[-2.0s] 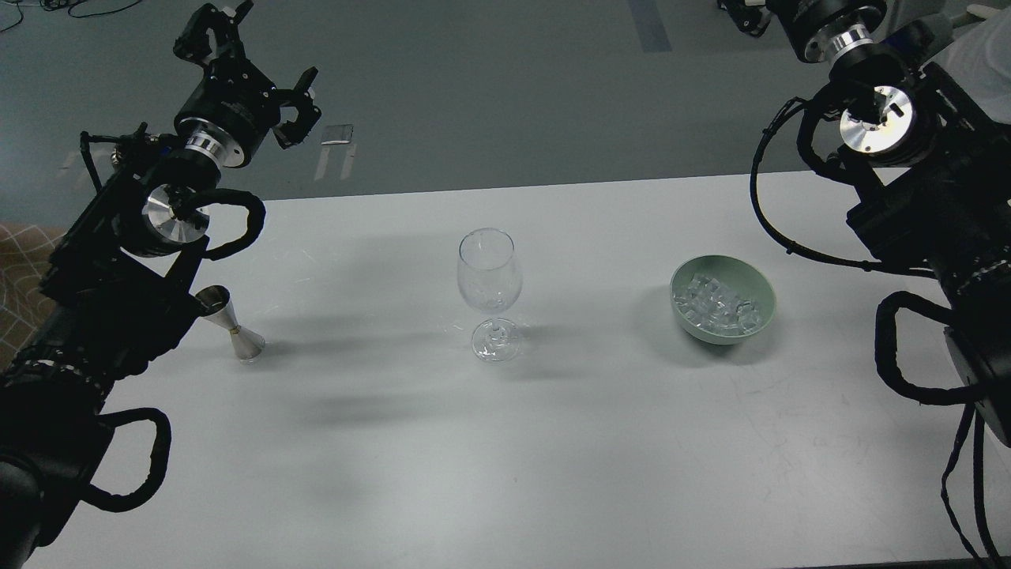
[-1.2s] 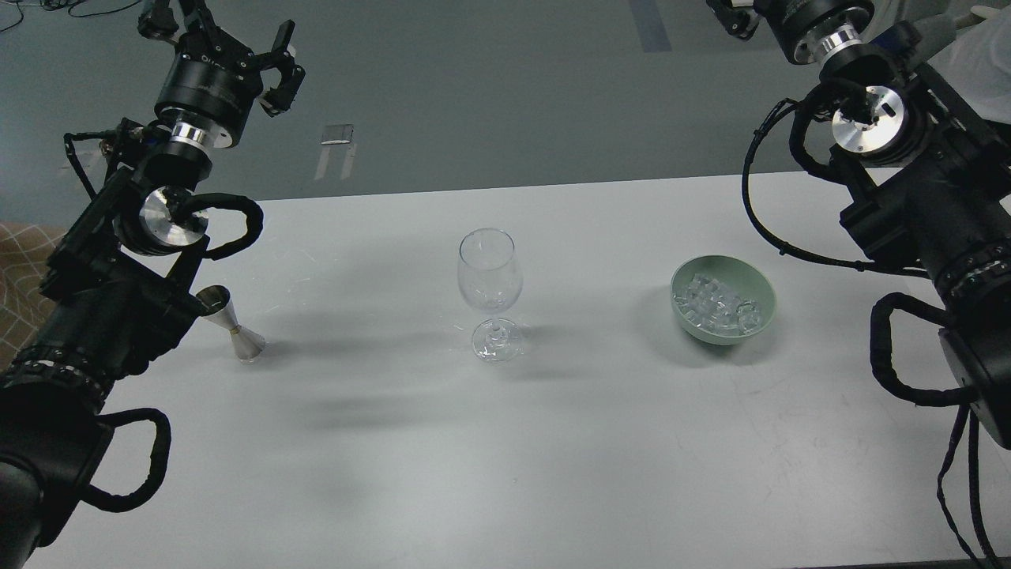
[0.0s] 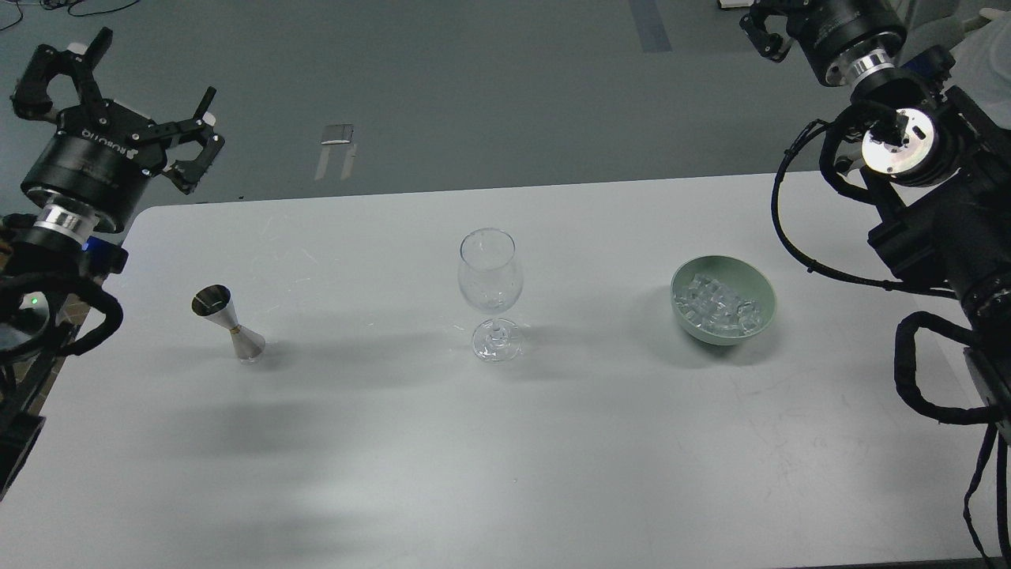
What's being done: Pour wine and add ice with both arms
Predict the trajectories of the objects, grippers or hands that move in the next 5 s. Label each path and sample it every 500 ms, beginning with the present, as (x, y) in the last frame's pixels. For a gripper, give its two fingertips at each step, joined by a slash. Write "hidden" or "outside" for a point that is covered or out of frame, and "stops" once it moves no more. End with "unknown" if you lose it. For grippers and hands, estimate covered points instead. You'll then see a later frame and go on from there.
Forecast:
steel jigger: (231, 322) (231, 322) (231, 322) (231, 322) (231, 322) (231, 322) (232, 321) (235, 316) (235, 315) (232, 312) (221, 288)
robot's left gripper: (107, 33)/(205, 86) (56, 244)/(156, 268) (105, 318)/(191, 327) (168, 313)/(214, 316) (179, 331)/(214, 332) (194, 335)/(226, 337) (210, 336)/(240, 336) (221, 315)/(250, 315) (223, 310)/(252, 310) (228, 306)/(244, 306) (226, 296)/(238, 296)
robot's right gripper: outside outside outside/(765, 2) outside/(773, 8) outside/(780, 23) outside/(786, 28) outside/(790, 34) outside/(789, 37) outside/(789, 42) outside/(789, 45) outside/(788, 52)

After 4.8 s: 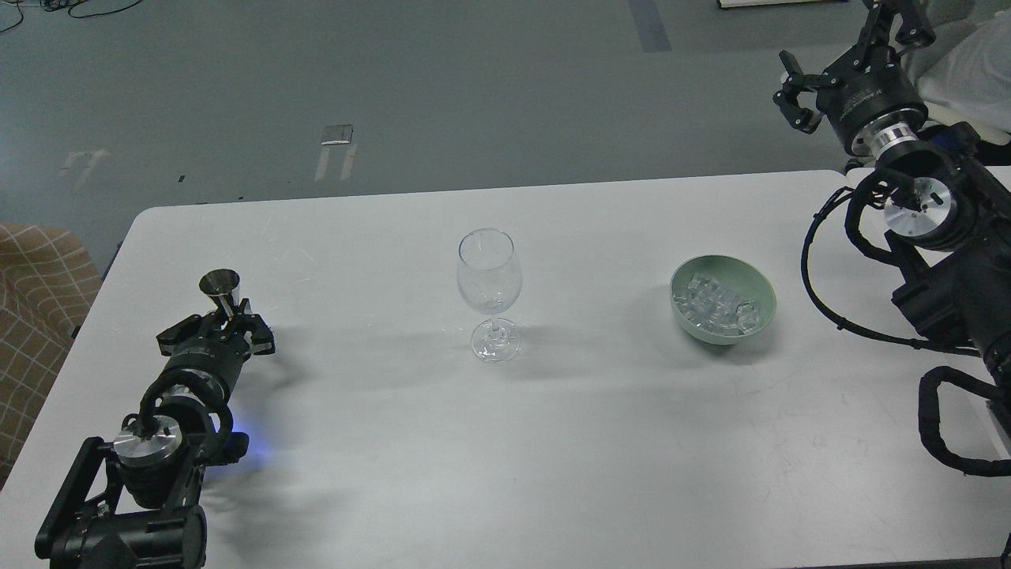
steel jigger: (229, 308) (210, 261) (205, 193) (279, 193) (354, 193) (402, 200) (406, 197) (409, 194) (414, 193) (421, 194) (423, 192)
robot's left gripper: (227, 304)/(242, 304) (213, 256)/(224, 256) (211, 184)/(212, 184) (305, 149)/(305, 149) (392, 175)/(392, 175) (418, 194)/(418, 194) (412, 188)/(412, 188) (413, 176)/(413, 176) (436, 179)/(436, 179) stops
robot's right gripper: outside/(788, 52) outside/(788, 50) outside/(789, 49) outside/(809, 45) stops

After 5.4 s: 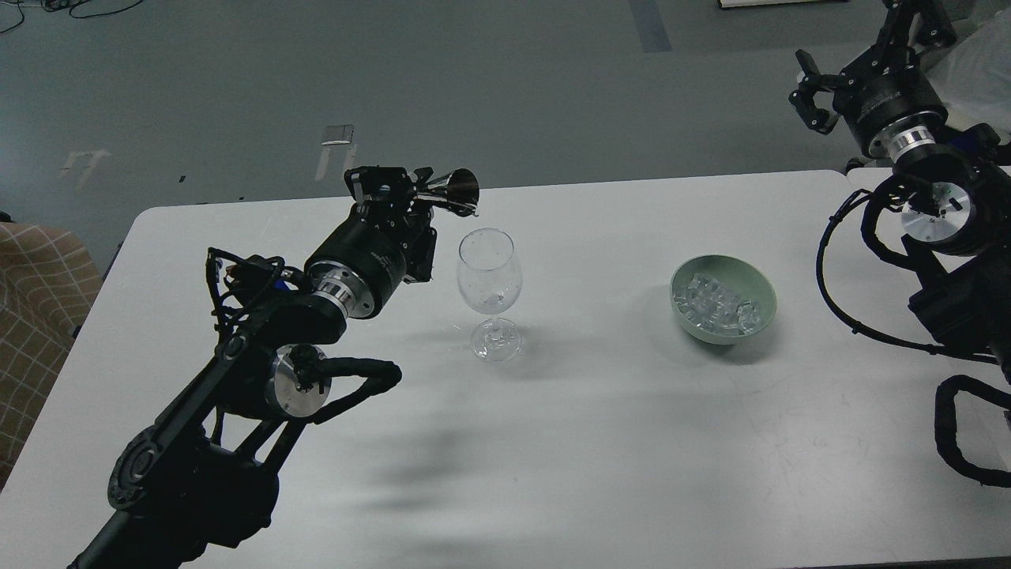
steel jigger: (420, 191) (414, 182) (409, 175) (410, 172) (415, 172) (420, 172) (425, 168) (427, 165) (400, 165) (348, 171) (272, 187)
robot's left gripper: (430, 179)/(430, 179) (420, 169)/(420, 169) (413, 159)/(413, 159) (435, 165)/(435, 165) (435, 166)/(435, 166) (427, 155)/(427, 155) (435, 149)/(435, 149) (436, 144)/(436, 144) (432, 143)/(432, 143) (352, 149)/(352, 149) (267, 179)/(267, 179)

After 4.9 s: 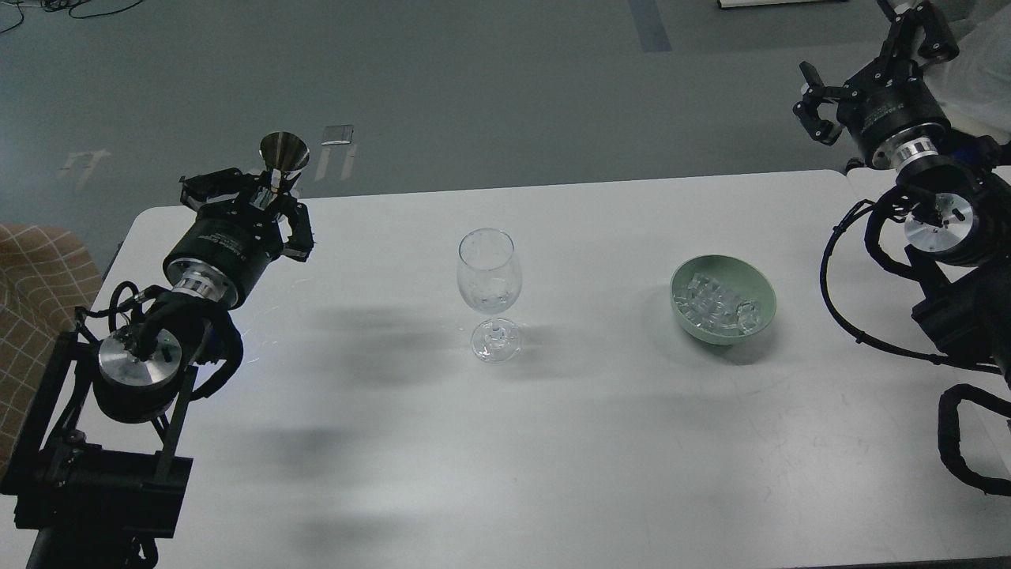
steel jigger: (276, 182) (245, 232) (248, 279) (247, 285) stops
robot's left gripper: (278, 173)/(278, 173) (256, 230)/(256, 230) (250, 276)/(256, 276) (238, 275)/(262, 278) (232, 271)/(265, 274) (223, 260)/(267, 265) (184, 216)/(236, 222) (133, 162)/(215, 183) (157, 65)/(236, 112) (127, 58)/(213, 101) (97, 61)/(189, 96)
robot's right gripper: (883, 2)/(810, 64) (886, 20)/(814, 80) (885, 31)/(816, 91) (884, 31)/(815, 91) (883, 29)/(814, 89) (883, 27)/(814, 88) (881, 25)/(811, 86) (858, 7)/(795, 76) (776, 20)/(767, 89) (745, 133)/(795, 138) (739, 246)/(788, 232)

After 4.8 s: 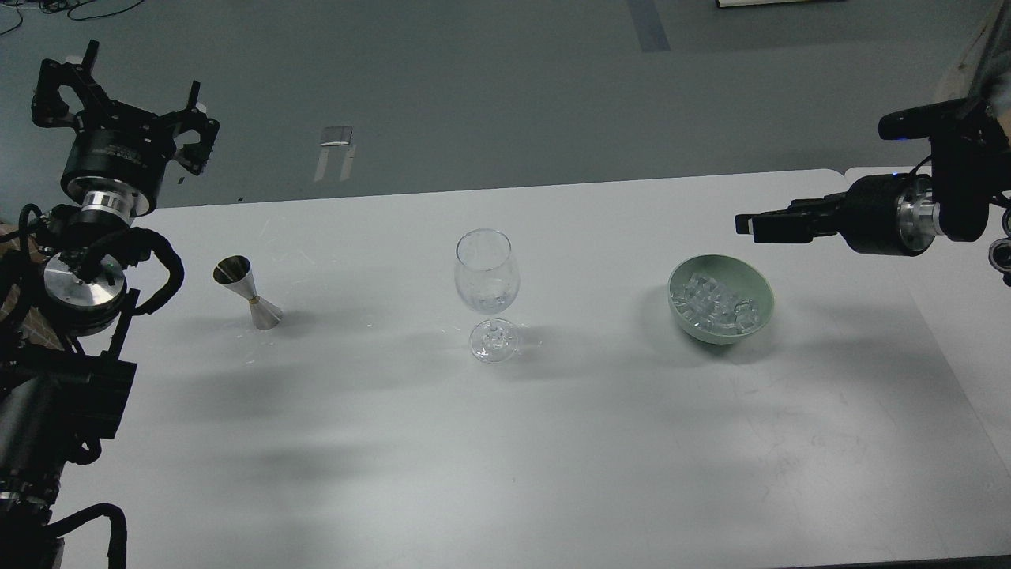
clear ice cube: (714, 297) (714, 297) (714, 297) (714, 297) (714, 297) (716, 294) (714, 286) (701, 230) (604, 160) (515, 182) (486, 200)
robot's left gripper: (91, 45)/(186, 82) (104, 58)/(197, 94) (106, 36)/(205, 74) (98, 44)/(197, 81) (95, 53)/(194, 89) (97, 63)/(194, 98) (97, 68)/(193, 103) (93, 66)/(190, 102) (69, 58)/(170, 95) (49, 61)/(152, 97) (49, 66)/(152, 101)
robot's right gripper: (737, 215)/(788, 204) (737, 281)/(781, 264) (707, 301)/(744, 278) (695, 311)/(730, 283) (703, 316)/(732, 294) (715, 315)/(725, 307) (709, 312)/(717, 305) (710, 242)/(719, 235) (617, 161)/(624, 156) (499, 196)/(507, 191) (472, 219)/(479, 213)

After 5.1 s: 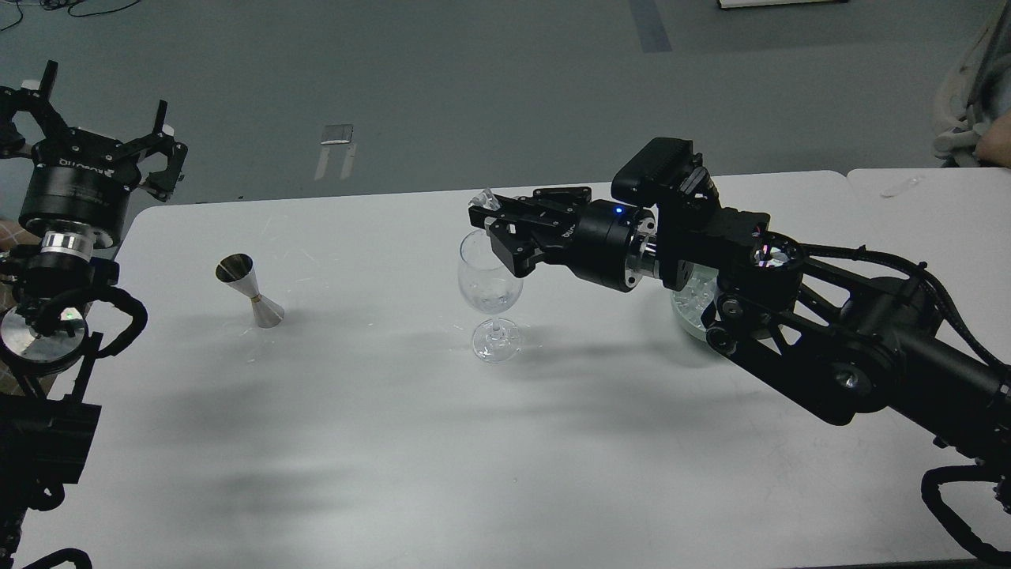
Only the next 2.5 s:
clear ice cube: (485, 201) (487, 220) (491, 292) stops
robot's left gripper: (50, 66)/(152, 102) (49, 67)/(151, 102) (50, 67)/(152, 102) (66, 68)/(164, 106) (109, 75)/(199, 120) (103, 77)/(192, 122)
robot's right gripper: (473, 220)/(483, 213) (470, 230)/(492, 215) (462, 236)/(511, 199) outside outside outside/(814, 9)

